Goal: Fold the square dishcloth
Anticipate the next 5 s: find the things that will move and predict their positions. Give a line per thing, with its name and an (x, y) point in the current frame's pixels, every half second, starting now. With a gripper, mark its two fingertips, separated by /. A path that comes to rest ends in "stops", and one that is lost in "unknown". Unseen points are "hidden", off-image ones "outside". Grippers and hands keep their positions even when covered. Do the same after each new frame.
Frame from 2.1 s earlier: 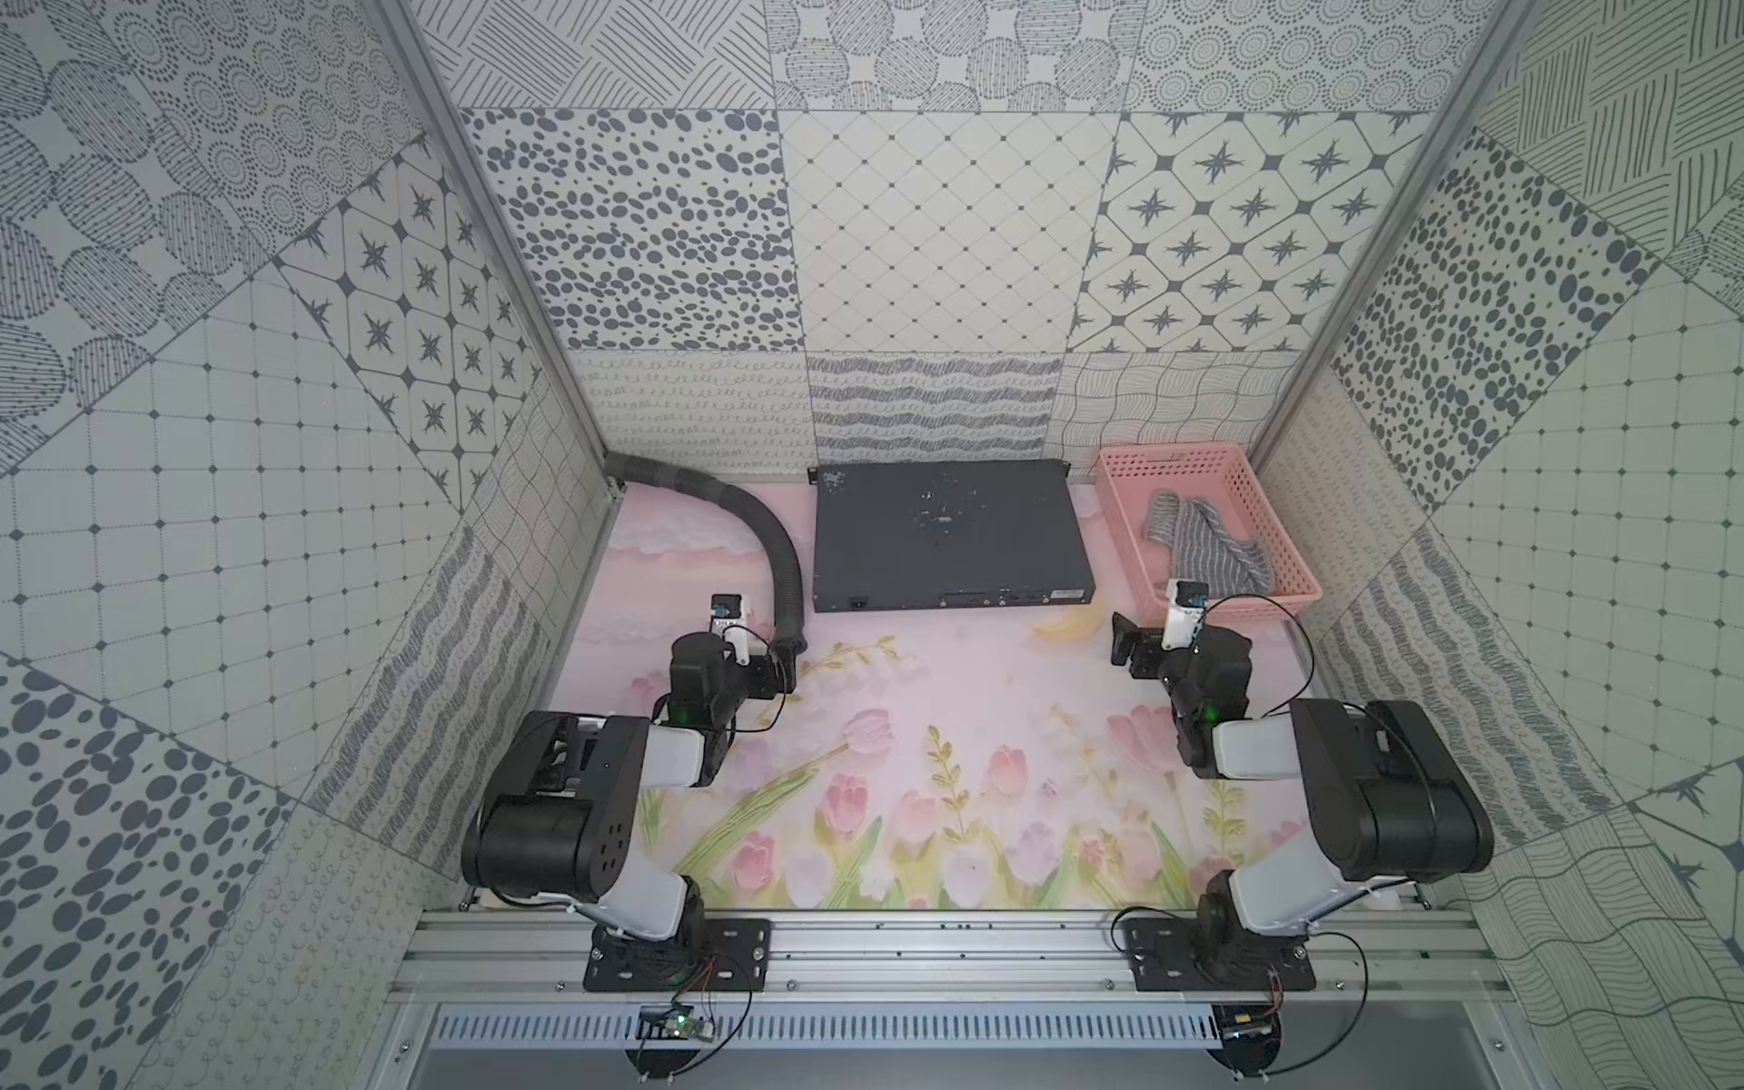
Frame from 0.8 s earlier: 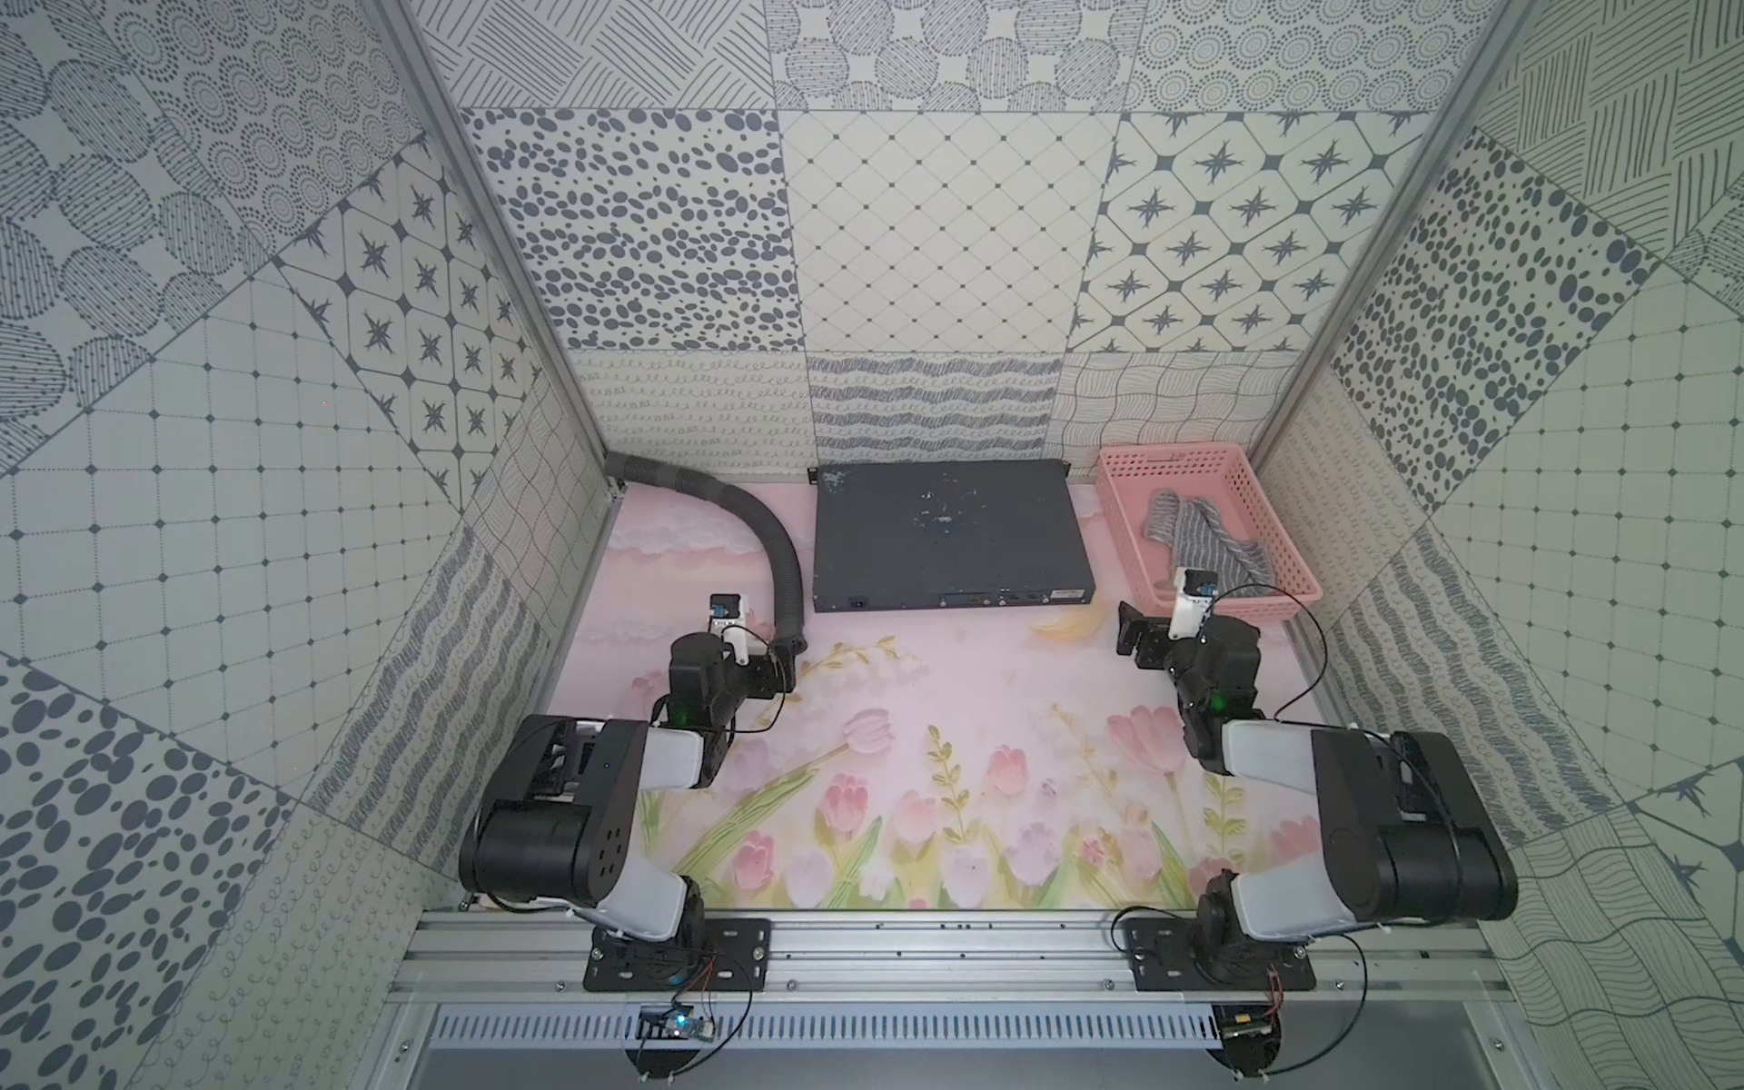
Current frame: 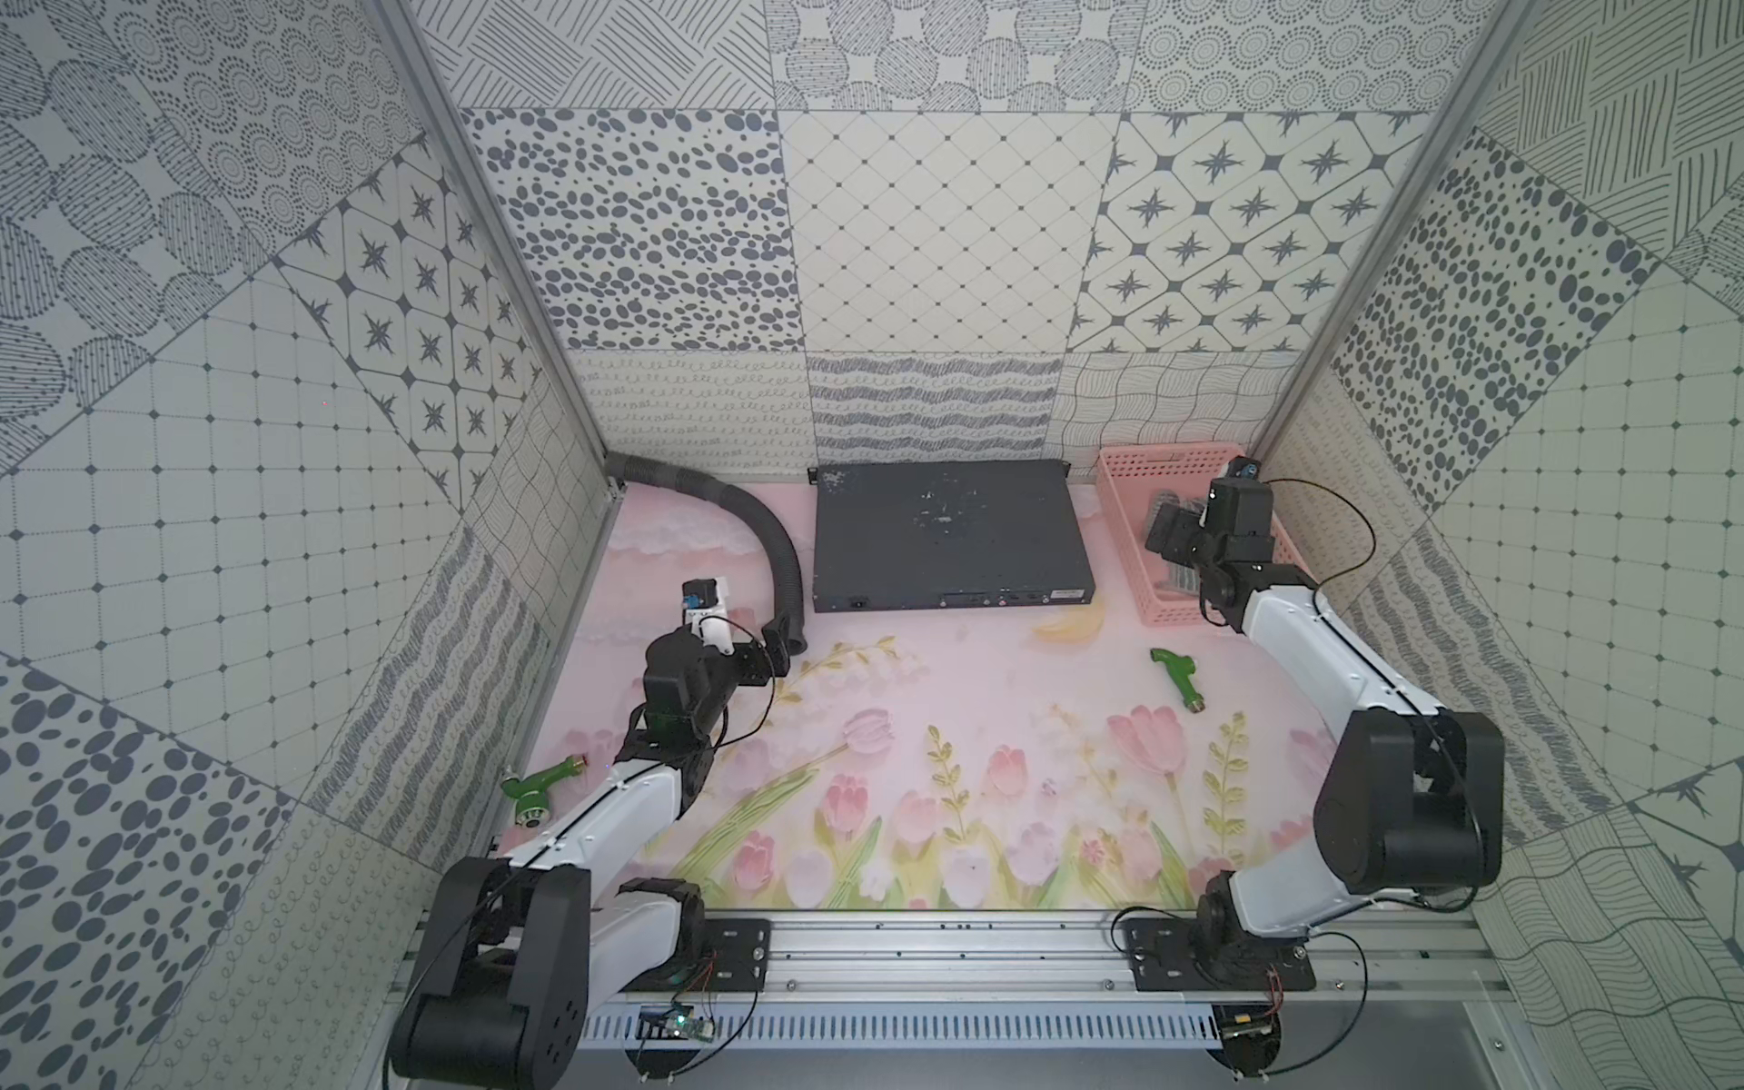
grey striped dishcloth: (1204, 545) (1204, 545) (1204, 545) (1203, 546) (1199, 549) (1176, 552) (1149, 538) (1135, 517) (1094, 521) (1000, 600) (970, 705)
pink plastic basket: (1204, 529) (1204, 529) (1204, 529) (1204, 529) (1203, 529) (1187, 532) (1168, 530) stops
robot's left gripper: (723, 613)/(784, 616) (719, 618)/(780, 619) (716, 621)/(779, 622) (714, 623)/(777, 622) (710, 624)/(773, 623) (708, 624)/(772, 623) (705, 626)/(769, 624) (703, 621)/(768, 619) (702, 605)/(767, 601) (719, 610)/(773, 594) (776, 674)/(821, 656)
robot's right gripper: (1164, 519)/(1228, 539) (1183, 505)/(1235, 529) (1183, 547)/(1219, 564) (1165, 559)/(1199, 570) (1166, 563)/(1180, 567) (1156, 559)/(1156, 559) (1121, 552)/(1121, 552) (1167, 464)/(1167, 464) (1122, 438)/(1123, 438) (1027, 523)/(1027, 523) (1056, 684)/(1056, 684)

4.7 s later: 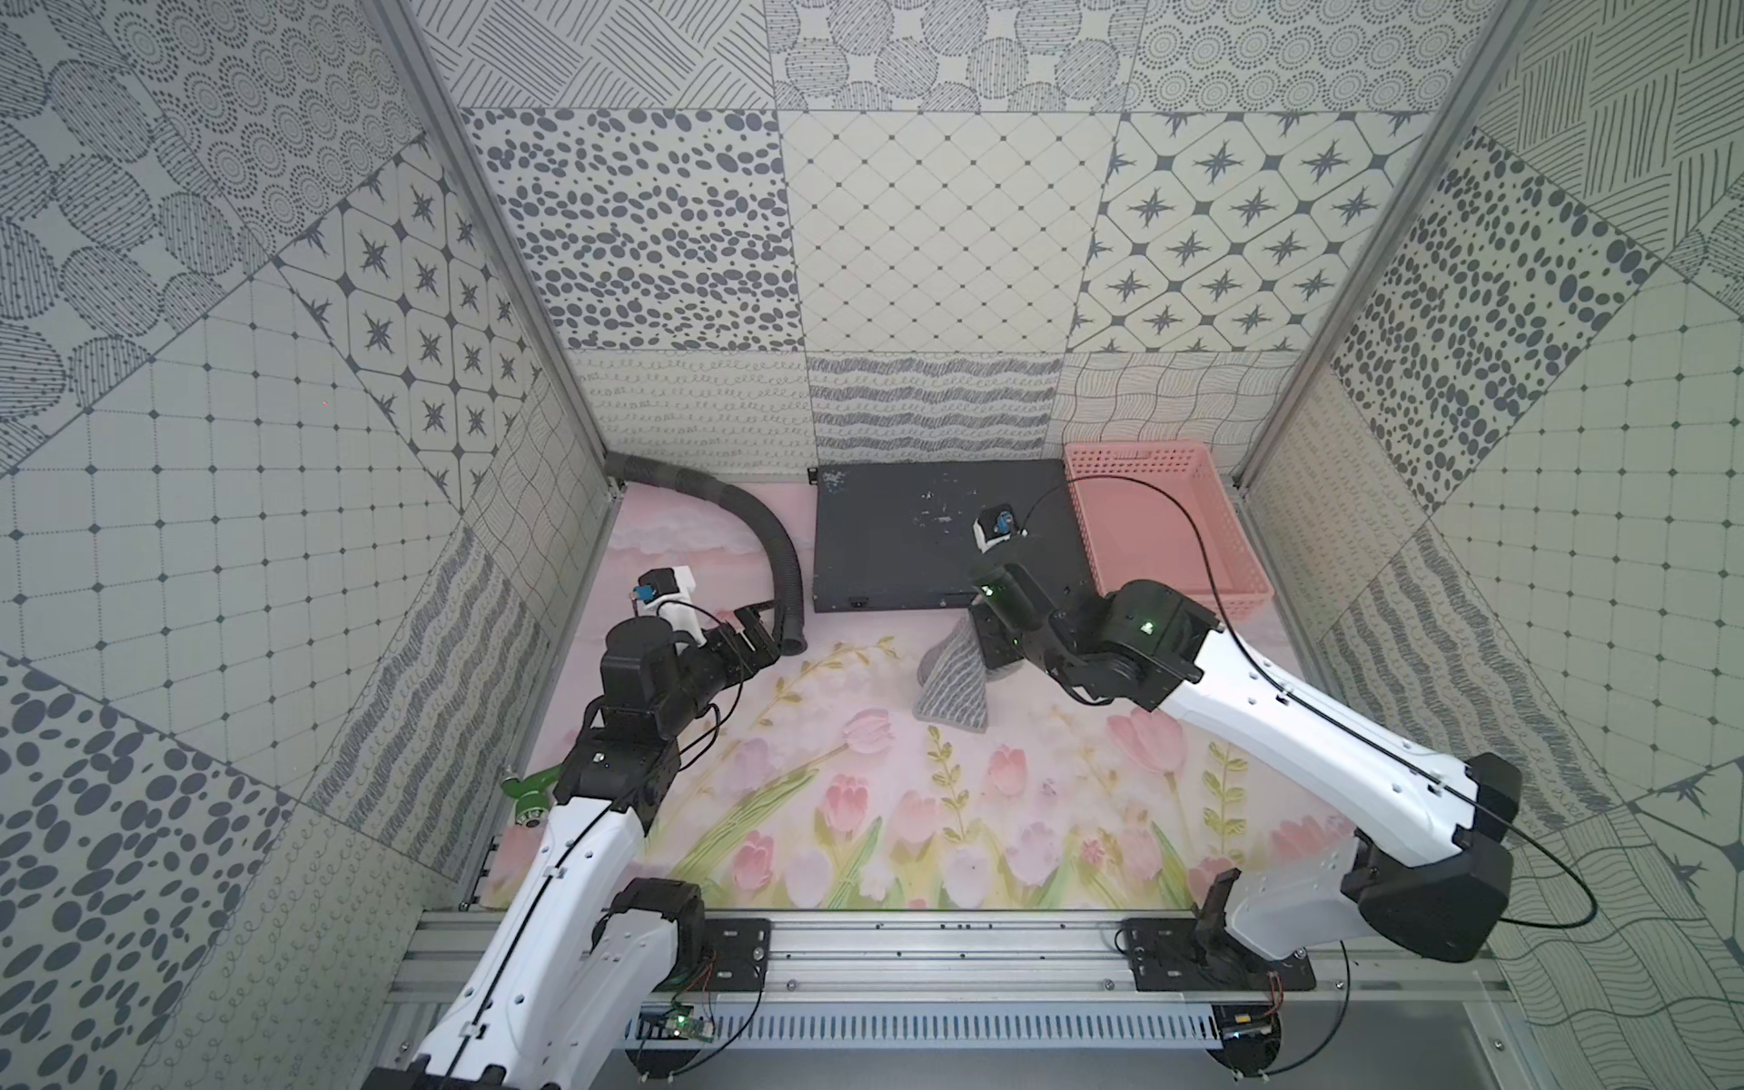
grey striped dishcloth: (954, 679) (981, 722) (981, 722) (981, 725) (981, 725) (982, 728) (992, 731) (993, 700) (1013, 703) (1001, 699) (988, 695)
robot's left gripper: (730, 627)/(781, 608) (824, 721)/(869, 713) (918, 736)/(956, 743) (947, 702)/(983, 712) (940, 698)/(974, 707) (953, 709)/(973, 714) (964, 716)/(964, 716) (952, 673)/(952, 673) (933, 664)/(933, 664) (917, 704)/(917, 704) (909, 636)/(909, 636)
robot's right gripper: (996, 602)/(996, 602) (1083, 704)/(1083, 704) (1077, 710)/(1077, 710) (1071, 707)/(1071, 707) (1066, 706)/(1066, 706) (1062, 704)/(1062, 704) (1060, 701)/(1060, 701) (1076, 672)/(1076, 672) (1119, 670)/(1119, 670) (1109, 721)/(1109, 721) (1045, 620)/(1046, 620)

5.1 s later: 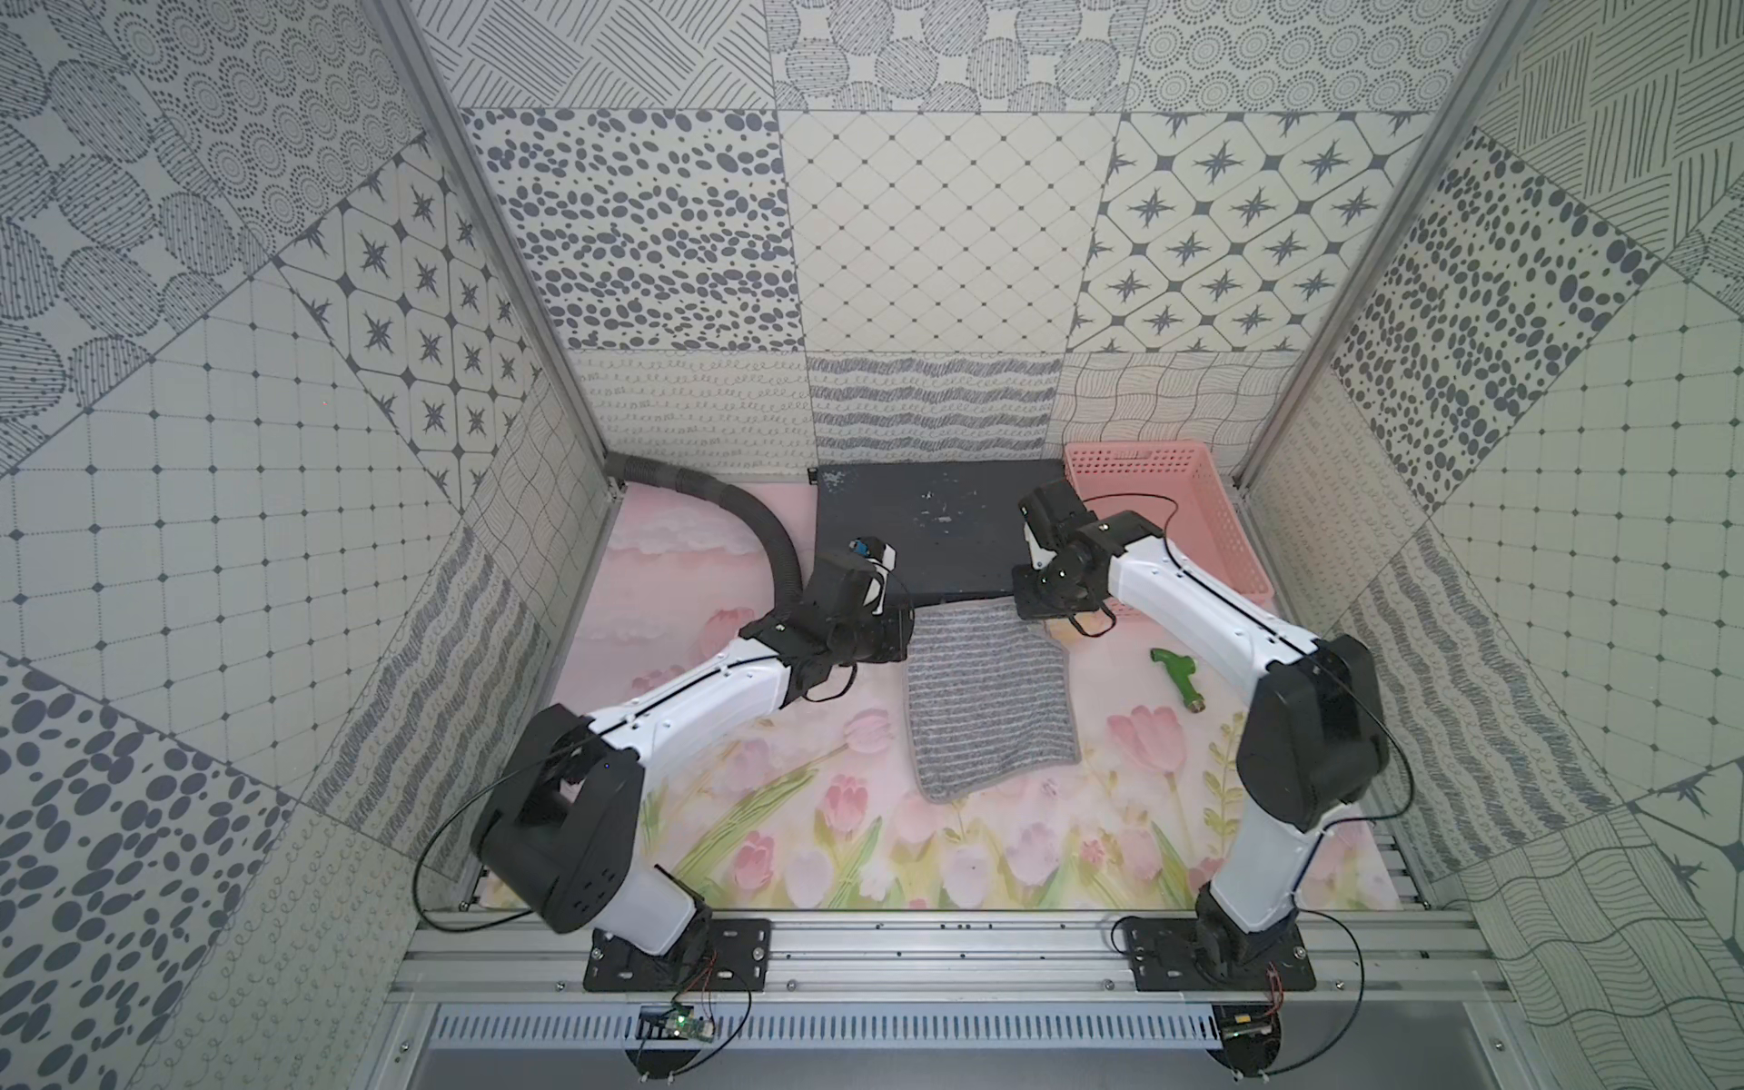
grey striped dishcloth: (986, 695) (973, 665) (973, 662) (973, 661) (973, 659) (971, 659) (968, 670) (968, 693) (969, 714) stops
robot's left gripper: (909, 623)/(909, 623) (879, 583)/(919, 585) (872, 630)/(909, 630) (917, 707)/(942, 708) (926, 738)/(944, 737) (923, 738)/(940, 737) (907, 748)/(925, 747) (897, 763)/(916, 760) (877, 774)/(911, 769) (874, 725)/(932, 719) (855, 732)/(907, 726)
robot's right gripper: (1032, 606)/(1037, 606) (1014, 578)/(1049, 575) (1039, 597)/(1077, 596) (1035, 687)/(1063, 690) (1029, 697)/(1054, 700) (1025, 708)/(1050, 711) (1031, 731)/(1055, 735) (1024, 767)/(1049, 771) (1039, 782)/(1077, 789) (1037, 706)/(1100, 722) (1076, 668)/(1138, 696)

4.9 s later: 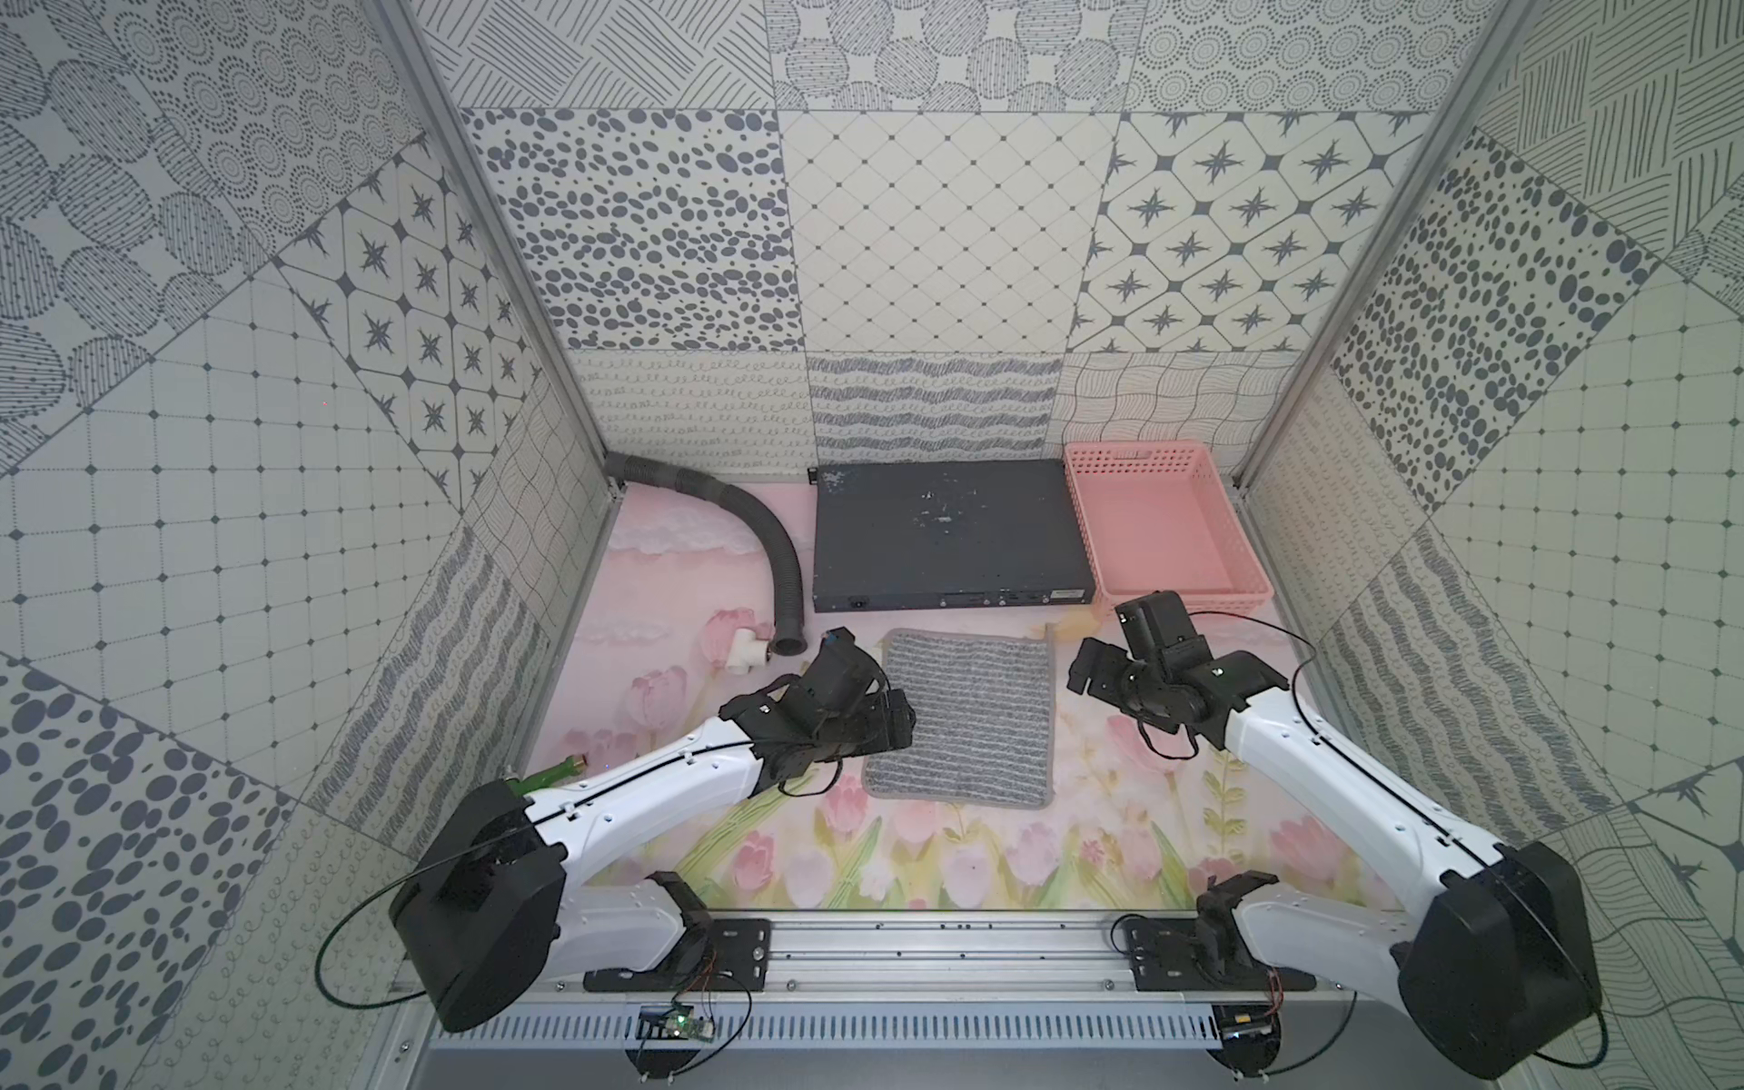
robot's left gripper: (858, 723)/(912, 716) (850, 777)/(896, 770) (884, 783)/(920, 778) (884, 798)/(926, 790) (868, 715)/(918, 703) (879, 643)/(915, 634) (891, 639)/(919, 634) (889, 640)/(923, 636) (884, 643)/(915, 642) stops
robot's right gripper: (1074, 669)/(1135, 696) (1086, 663)/(1148, 692) (1092, 662)/(1155, 691) (1067, 635)/(1131, 653) (1038, 617)/(1090, 626) (1026, 615)/(1064, 619) stops

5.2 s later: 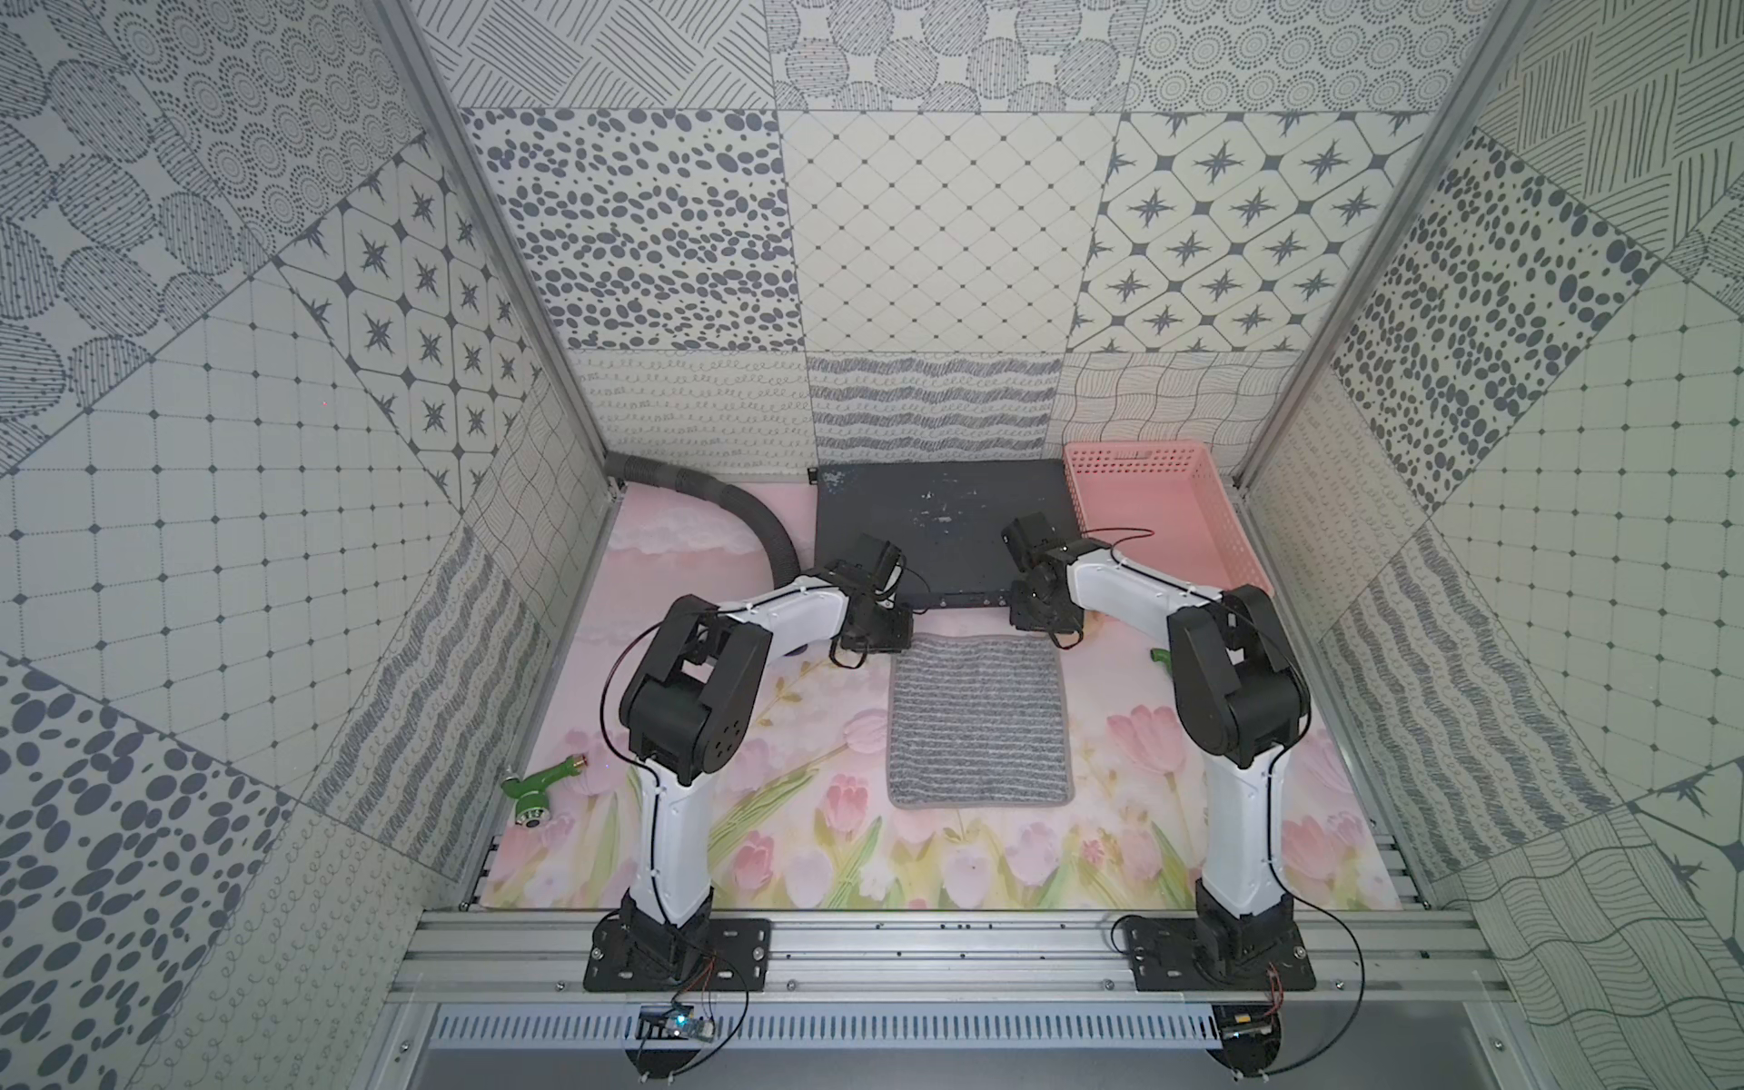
grey striped dishcloth: (981, 719) (981, 722) (984, 725) (984, 717) (981, 704) (978, 681) (976, 693) (973, 708) (973, 716) stops
robot's left gripper: (899, 640)/(906, 640) (900, 642)/(900, 642) (898, 645)/(898, 645) (892, 641)/(892, 641) (897, 621)/(897, 621) (903, 595)/(903, 595) (894, 609)/(894, 609) (885, 649)/(885, 649) (888, 688)/(888, 688) (891, 715)/(891, 715) (886, 730)/(886, 730)
robot's right gripper: (1029, 619)/(1052, 621) (1037, 622)/(1061, 624) (1042, 619)/(1049, 619) (1053, 607)/(1056, 607) (1056, 595)/(1057, 595) (1054, 577)/(1056, 577) (1063, 590)/(1064, 590) (1065, 625)/(1066, 626) (1075, 657)/(1077, 657) (1076, 678)/(1078, 679) (1077, 694)/(1079, 695)

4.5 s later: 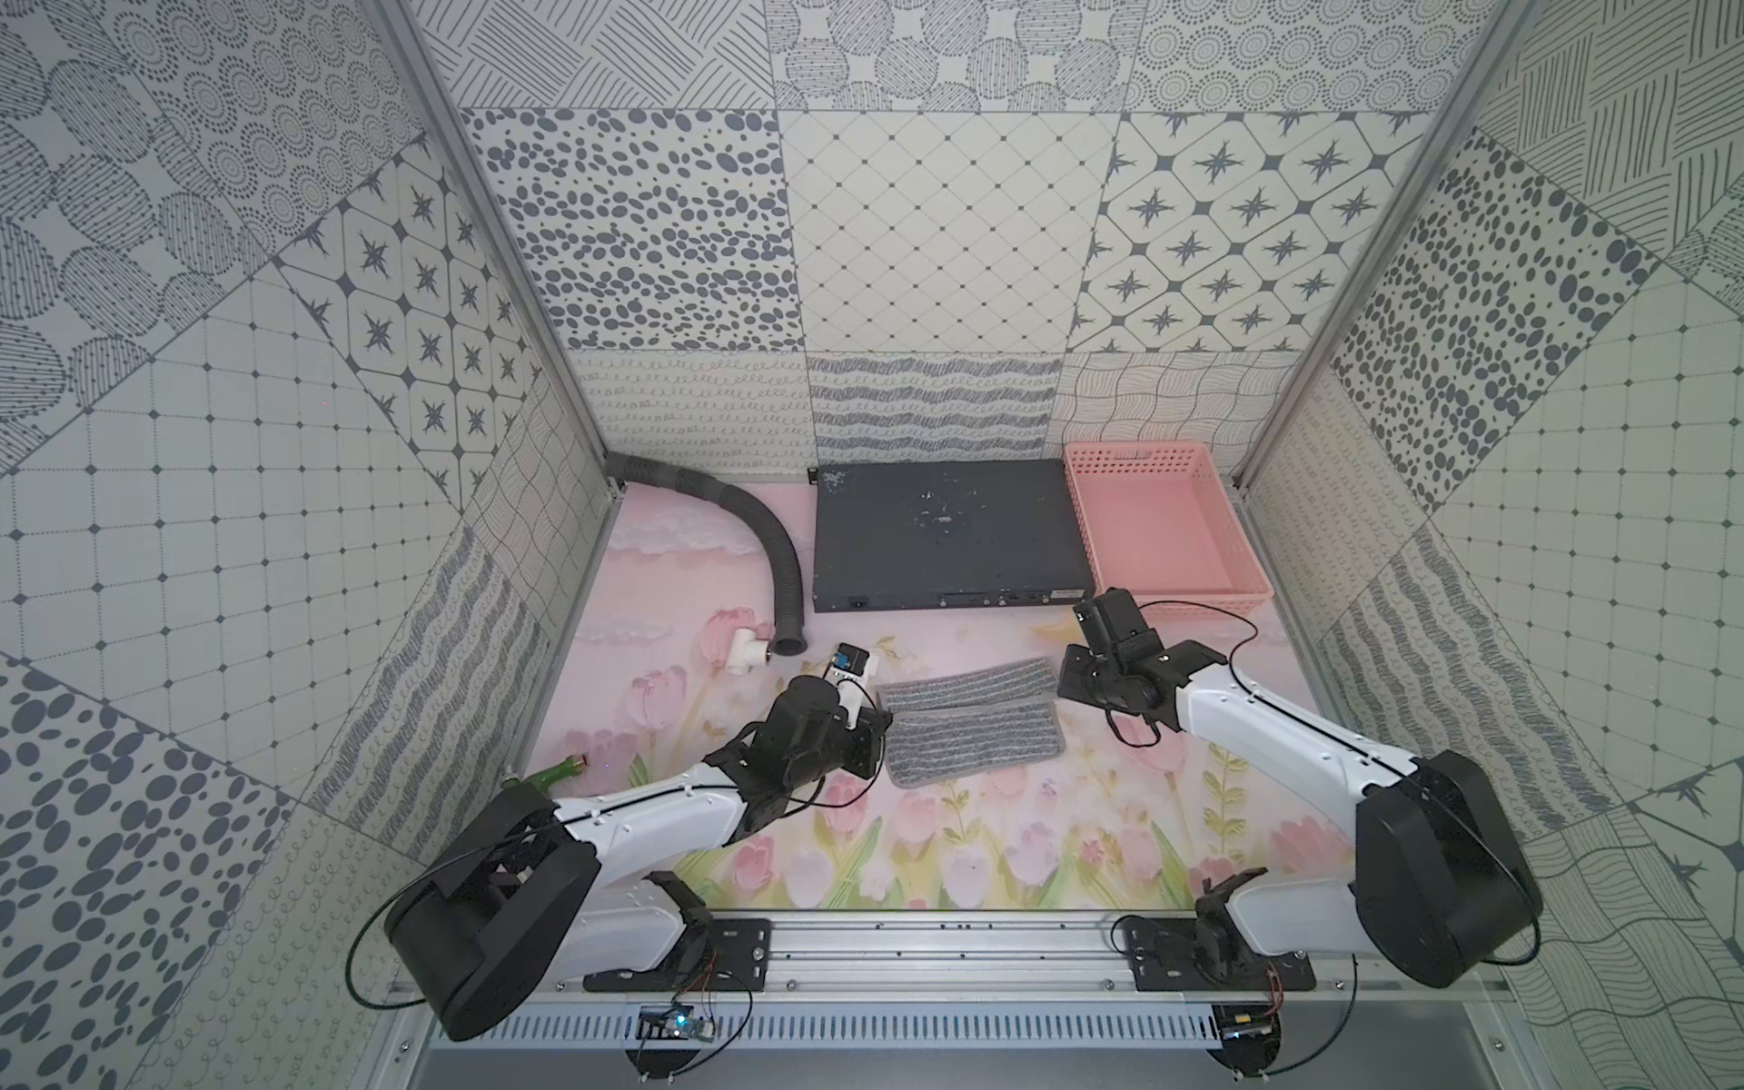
robot's left gripper: (891, 715)/(891, 715) (886, 730)/(886, 730) (887, 746)/(887, 746) (888, 746)/(888, 746) (886, 753)/(886, 753) (878, 767)/(892, 771) (876, 759)/(896, 765) (894, 737)/(911, 741) (915, 773)/(929, 775) (915, 795)/(927, 795) (912, 787)/(924, 787)
robot's right gripper: (1076, 678)/(1078, 679) (1077, 694)/(1079, 695) (1076, 696)/(1078, 697) (1080, 705)/(1081, 705) (1080, 711)/(1082, 711) (1080, 717)/(1082, 718) (1070, 714)/(1092, 721) (1059, 712)/(1078, 717) (1041, 727)/(1051, 730) (1047, 745)/(1057, 748) (1046, 731)/(1065, 735)

